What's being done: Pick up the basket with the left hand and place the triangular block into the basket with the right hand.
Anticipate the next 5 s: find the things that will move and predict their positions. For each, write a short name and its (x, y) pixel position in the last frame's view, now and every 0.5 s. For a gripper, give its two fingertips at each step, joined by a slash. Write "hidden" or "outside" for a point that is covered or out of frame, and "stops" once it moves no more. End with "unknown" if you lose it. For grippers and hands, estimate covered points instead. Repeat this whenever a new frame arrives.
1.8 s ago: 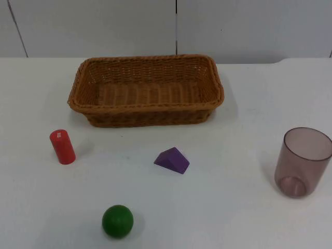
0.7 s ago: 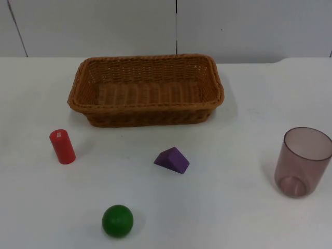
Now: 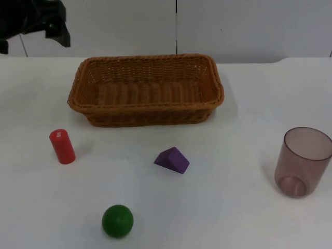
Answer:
brown wicker basket: (147, 90) (147, 90) (147, 90) (147, 90) (149, 93) (145, 93) (118, 78) (58, 37) (48, 36) (46, 34) (45, 33)
robot's left gripper: (16, 52)/(65, 44) (62, 77)/(101, 69) (80, 89)/(116, 80) (76, 105)/(107, 98) (90, 104)/(95, 103) (92, 92)/(97, 90) (38, 93)/(44, 90) outside outside stops
robot's right gripper: outside outside outside outside outside outside outside outside (260, 101)/(287, 69) (193, 122)/(213, 95) (166, 151)/(187, 124)

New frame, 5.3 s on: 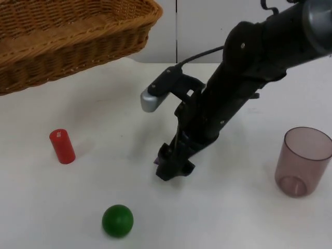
brown wicker basket: (45, 33) (45, 33) (45, 33) (49, 38) (52, 44) (87, 51) (139, 59) (144, 63) (144, 64) (145, 64) (146, 61)
purple triangular block: (172, 160) (172, 160) (173, 161) (188, 113) (203, 66) (213, 37) hidden (172, 53) (166, 61) (163, 65) (164, 63)
robot's left gripper: outside outside outside outside outside (5, 71)/(12, 66) (53, 75)/(60, 70) (55, 79)/(62, 75) stops
robot's right gripper: (171, 160)/(192, 133) (165, 160)/(185, 133) (167, 162)/(181, 144) (181, 160)/(189, 151) (190, 94)/(200, 87) outside outside (171, 33)/(185, 29) (155, 35)/(196, 21) outside outside

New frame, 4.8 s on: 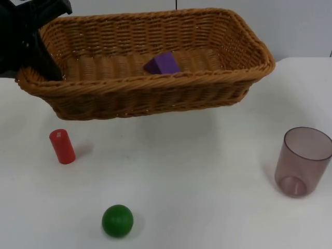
brown wicker basket: (145, 64) (148, 56) (170, 81) (191, 105) (198, 115) (195, 113) stops
purple triangular block: (163, 65) (165, 60) (183, 85) (200, 111) (206, 120) (203, 119) stops
robot's left gripper: (56, 79)/(63, 75) (65, 71)/(72, 67) (106, 98)/(111, 94) (132, 129)/(137, 126) (129, 123)/(134, 120) (127, 120)/(132, 117) (117, 130)/(153, 109) (104, 71)/(146, 51) outside outside outside

